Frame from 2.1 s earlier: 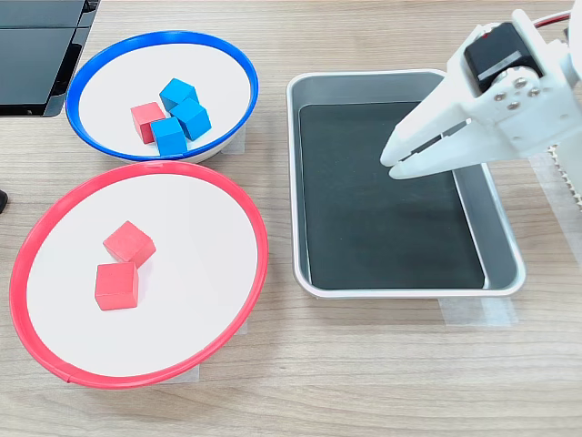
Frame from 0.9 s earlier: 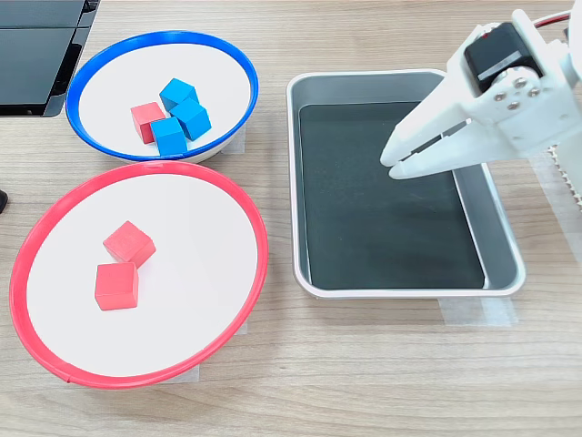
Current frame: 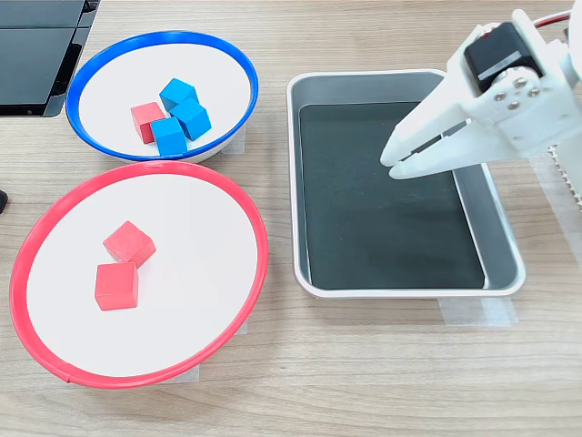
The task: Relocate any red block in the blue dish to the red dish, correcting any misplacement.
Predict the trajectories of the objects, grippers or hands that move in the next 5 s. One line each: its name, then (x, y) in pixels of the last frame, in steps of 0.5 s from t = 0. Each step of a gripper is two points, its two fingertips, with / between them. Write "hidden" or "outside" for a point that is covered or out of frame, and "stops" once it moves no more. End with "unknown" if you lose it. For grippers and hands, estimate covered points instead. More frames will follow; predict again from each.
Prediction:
gripper: (395, 168)/(395, 168) (395, 168)/(395, 168) (394, 167)/(394, 167) (365, 74)/(364, 74) (251, 45)/(251, 45) (162, 36)/(161, 36) (160, 68)/(143, 70) (156, 94)/(132, 98) (161, 113)/(139, 118) (160, 120)/(140, 125) (160, 119)/(154, 121)

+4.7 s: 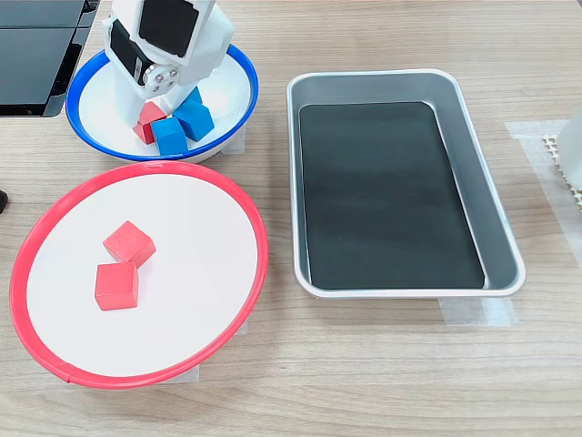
red cube: (150, 122) (149, 120) (139, 129) (146, 203) (163, 243) (168, 266) (166, 276) stops
gripper: (160, 120)/(145, 124) (157, 117)/(156, 118) (118, 54)/(116, 54) (157, 194)/(155, 194) (174, 245)/(172, 246) (187, 255)/(186, 255) (179, 261)/(156, 277) (125, 224)/(100, 234) (140, 55)/(140, 55) (308, 58)/(307, 57) (372, 143)/(372, 142)

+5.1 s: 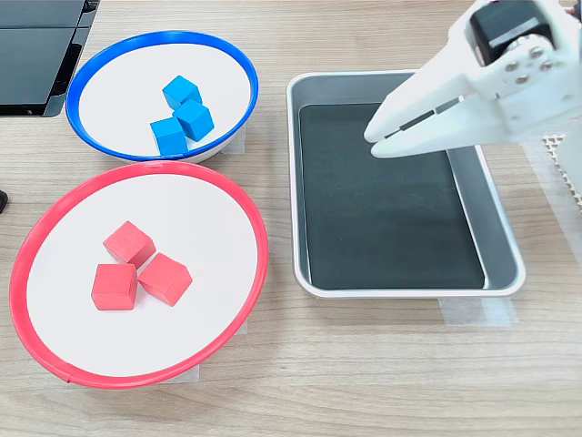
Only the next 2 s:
gripper: (375, 146)/(374, 146) (382, 161)/(382, 160) (385, 165)/(385, 165) stops

